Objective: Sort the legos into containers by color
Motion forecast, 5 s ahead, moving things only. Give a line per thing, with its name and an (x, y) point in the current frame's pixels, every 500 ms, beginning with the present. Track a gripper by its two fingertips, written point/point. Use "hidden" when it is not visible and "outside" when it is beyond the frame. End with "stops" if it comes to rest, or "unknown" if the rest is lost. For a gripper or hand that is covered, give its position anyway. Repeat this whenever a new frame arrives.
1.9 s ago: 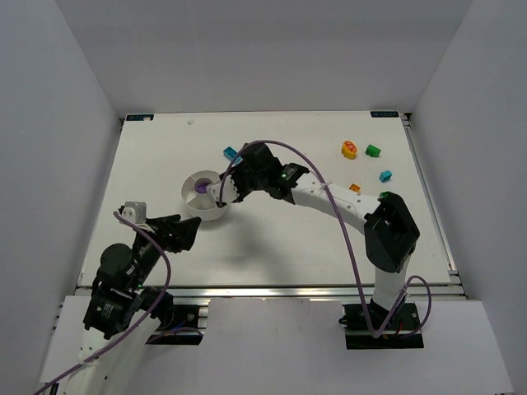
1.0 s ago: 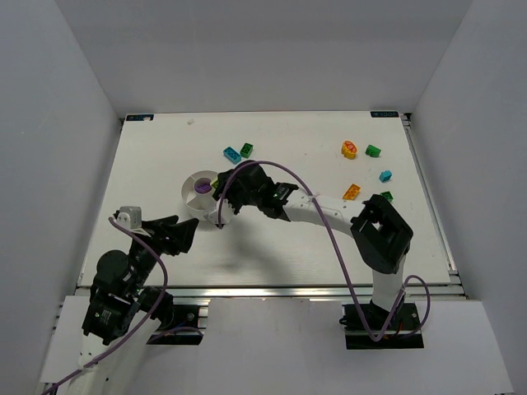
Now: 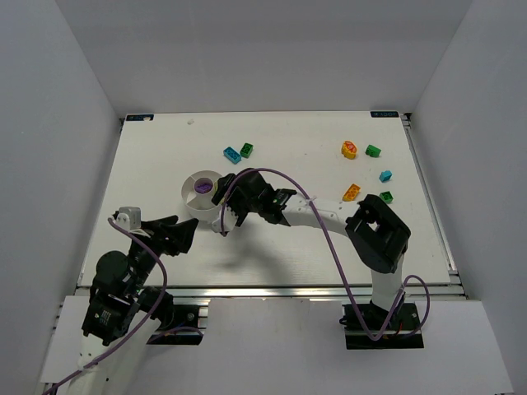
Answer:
long blue lego brick: (232, 155) (232, 155) (232, 155) (232, 155) (232, 155) (232, 155) (233, 155) (235, 151) (224, 132) hidden hidden
robot's left gripper: (177, 215)/(196, 217) (206, 197)/(213, 198) (227, 137)/(250, 132) (232, 144)/(243, 138) (226, 152)/(242, 143) (222, 156)/(236, 147) (223, 156)/(233, 150) (229, 149)/(237, 145) (223, 117)/(232, 117) (197, 150)/(208, 151) (183, 172)/(194, 171)
robot's right gripper: (231, 196)/(219, 181) (266, 138)/(266, 138) (312, 170)/(322, 164) (333, 171)/(333, 171) (334, 174)/(334, 174) (337, 172)/(337, 172) (339, 172)/(339, 172) (340, 174)/(341, 173) (354, 174)/(354, 174) (366, 177)/(366, 177) (364, 176)/(364, 176)

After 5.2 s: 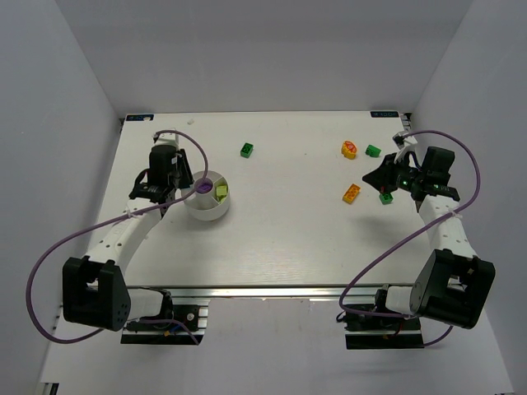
small blue lego brick: hidden hidden hidden hidden (385, 176) (385, 176) (380, 175) (343, 167) (285, 190) (268, 192) (266, 195)
robot's left gripper: (179, 173)/(189, 171) (179, 177)/(189, 175) (178, 177)/(192, 175) (170, 169)/(189, 168) (173, 171)/(194, 171) (174, 171)/(195, 171) (185, 171)/(205, 173) (230, 173)/(240, 176) (254, 181)/(259, 182) (265, 187)/(272, 185) (267, 190)/(274, 187)
robot's right gripper: (364, 177)/(364, 177) (364, 177)/(365, 177) (361, 178)/(367, 176) (381, 173)/(396, 175) (380, 179)/(400, 177) (381, 179)/(396, 174) (380, 178)/(387, 175) (335, 173)/(337, 165) (283, 197)/(281, 187) (266, 195)/(265, 185) (264, 197)/(263, 187)

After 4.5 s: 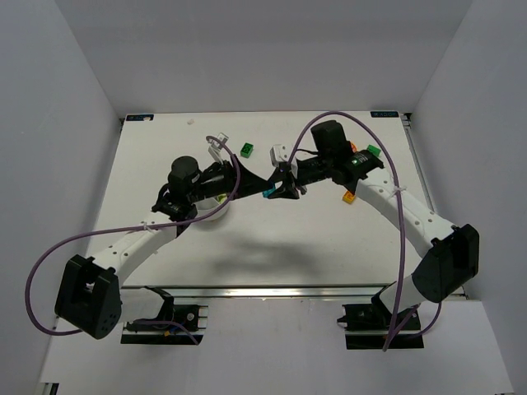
small blue lego brick: (268, 192) (266, 195) (261, 192) (248, 179) hidden (180, 183) (184, 187) (188, 191) stops
robot's left gripper: (265, 187)/(272, 185) (267, 190)/(275, 187) (267, 191)/(273, 189) (229, 168)/(239, 166) (171, 173)/(182, 170) (175, 180)/(185, 177) (183, 183)/(192, 180) (180, 185)/(195, 180) (181, 164)/(181, 163) (192, 187)/(212, 194) (187, 187)/(209, 194)
robot's right gripper: (267, 195)/(265, 185) (265, 197)/(264, 186) (264, 201)/(263, 188) (273, 204)/(276, 183) (305, 194)/(305, 194) (308, 193)/(308, 193) (310, 192)/(310, 192) (309, 195)/(311, 191) (325, 183)/(326, 182) (347, 176)/(365, 177) (351, 184)/(373, 192)

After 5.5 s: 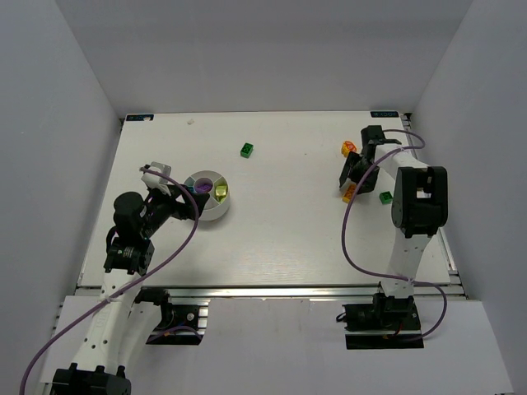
long orange lego brick: (350, 193) (326, 180) (256, 147) (217, 157) (202, 166) (203, 168) (202, 172) (200, 176) stops
robot's left gripper: (186, 186)/(208, 193) (184, 186)/(207, 193) (167, 186)/(192, 188) (163, 186)/(189, 187) (162, 186)/(189, 187) (162, 186)/(188, 187) (172, 187)/(191, 189) (182, 188)/(197, 191) (182, 188)/(198, 192) (183, 188)/(201, 193) (187, 187)/(206, 194)
robot's right gripper: (342, 186)/(358, 193) (331, 178)/(339, 180) (240, 145)/(244, 139) (208, 155)/(211, 149) (197, 164)/(200, 159) (196, 169)/(200, 161) (207, 154)/(208, 153) (338, 123)/(356, 122) (338, 150)/(357, 142) (344, 150)/(360, 142) (343, 152)/(352, 147)

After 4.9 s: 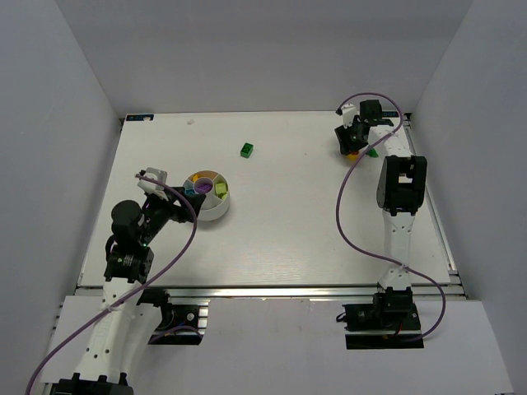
rounded orange lego with red print: (352, 152) (343, 168) (292, 178) (276, 188) (277, 190) (254, 162) (212, 166) (202, 171) (202, 172) stops
robot's left gripper: (185, 187)/(204, 194) (213, 184)/(224, 185) (248, 186)/(256, 182) (269, 192)/(277, 185) (277, 190)/(281, 186) (250, 161)/(259, 160) (203, 153)/(213, 158) (200, 160)/(207, 166) (204, 164)/(209, 172) (198, 162)/(210, 177) (193, 158)/(208, 175)
robot's right gripper: (343, 152)/(352, 147) (332, 169)/(337, 162) (287, 187)/(287, 173) (272, 197)/(271, 183) (271, 198)/(270, 183) (284, 205)/(289, 180) (305, 191)/(305, 191) (308, 192)/(308, 192) stops

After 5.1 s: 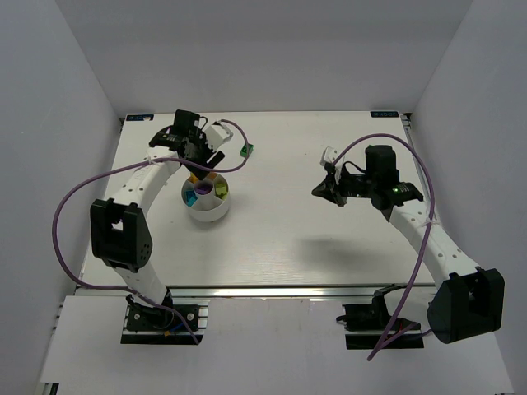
robot's left gripper: (194, 158)/(207, 173) (195, 160)/(207, 172) (212, 119)/(233, 127) (237, 143)/(255, 143) (242, 146)/(257, 146) (240, 143)/(254, 143) (241, 142)/(252, 142) (240, 143)/(252, 143) (240, 145)/(250, 146) (244, 146)/(250, 146) (246, 145)/(252, 148)
robot's right gripper: (312, 192)/(312, 192) (312, 191)/(312, 191) (313, 193)/(313, 193) (318, 188)/(318, 188) (323, 186)/(323, 186) (326, 185)/(326, 185) (327, 185)/(327, 185) stops

